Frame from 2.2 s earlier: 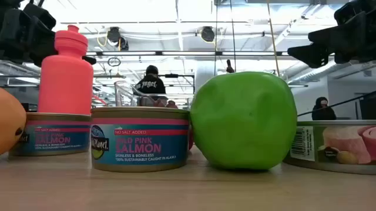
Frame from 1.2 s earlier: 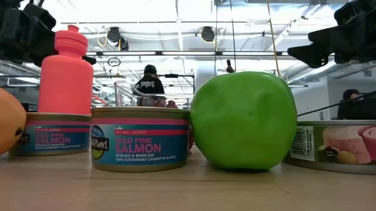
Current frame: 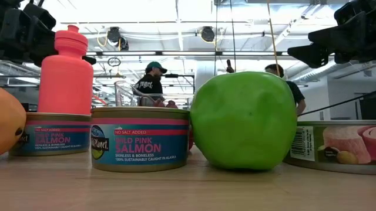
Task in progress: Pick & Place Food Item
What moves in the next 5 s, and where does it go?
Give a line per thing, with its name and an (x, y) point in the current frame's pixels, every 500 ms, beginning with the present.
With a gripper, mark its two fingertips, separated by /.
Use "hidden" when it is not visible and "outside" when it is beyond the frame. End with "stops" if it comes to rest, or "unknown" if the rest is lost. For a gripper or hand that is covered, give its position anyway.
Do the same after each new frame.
robot's right gripper: (305, 55)/(287, 65) (305, 55)/(287, 65) (305, 55)/(287, 65) (305, 55)/(287, 65) (305, 55)/(287, 65) (302, 32)/(287, 63) (292, 30)/(286, 58) (287, 45)/(289, 70) (291, 33)/(285, 67) (360, 104)/(368, 109) (354, 132)/(366, 124)

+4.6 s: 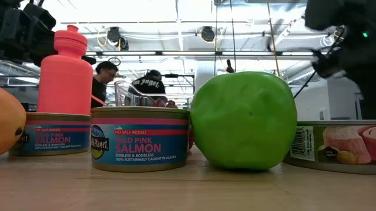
robot's right gripper: outside (335, 134)/(348, 127) (264, 118)/(276, 123) (279, 128)/(292, 129) (283, 125)/(298, 123) (281, 121)/(295, 123) (291, 127)/(306, 123) (310, 128)/(328, 118) (324, 132)/(342, 122) (279, 114)/(285, 118) (286, 132)/(280, 126)

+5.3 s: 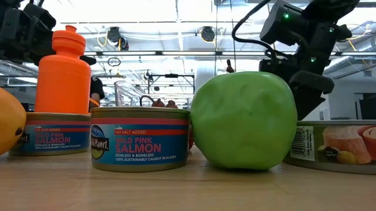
robot's right gripper: (286, 130)/(280, 128) (300, 119)/(288, 132) (313, 109)/(294, 130) (330, 107)/(301, 127) (290, 93)/(282, 111) (283, 122)/(280, 120) (285, 121)/(282, 122) (290, 129)/(287, 123) (299, 143)/(297, 132) (280, 128)/(280, 122) (280, 127)/(270, 127)

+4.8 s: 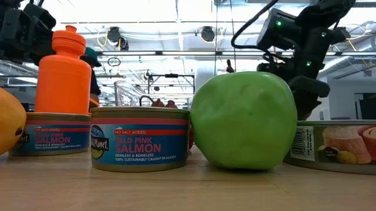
robot's right gripper: (281, 131)/(275, 127) (290, 121)/(275, 127) (277, 106)/(270, 112) (280, 126)/(282, 119) (280, 125)/(283, 116) (298, 141)/(303, 129) (295, 139)/(301, 126) (279, 132)/(280, 117) (277, 140)/(278, 133) (286, 147)/(286, 146) (280, 124)/(280, 124)

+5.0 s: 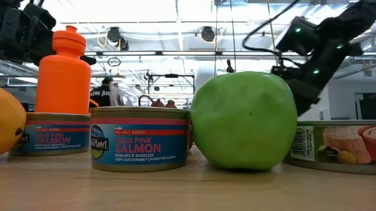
robot's right gripper: (280, 124)/(280, 124) (266, 103)/(265, 106) (275, 135)/(269, 129) (284, 150)/(284, 150) (275, 126)/(275, 126) (271, 109)/(270, 109) (268, 105)/(268, 105) (264, 78)/(264, 78) (261, 54)/(261, 54) (266, 51)/(264, 54) (282, 105)/(275, 104)

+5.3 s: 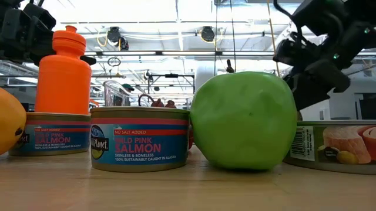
brown kiwi: (282, 122) (283, 105) (233, 97) (183, 89) hidden hidden hidden hidden hidden hidden hidden
clear plastic container: (156, 114) (156, 114) (156, 114) (156, 114) (161, 114) (164, 114) stops
robot's right gripper: (277, 114)/(271, 112) (277, 90)/(272, 91) (232, 17)/(232, 18) (186, 85)/(184, 80) (184, 103)/(179, 93) (177, 86)/(174, 74) (231, 13)/(224, 31) (362, 32)/(351, 62) outside outside outside

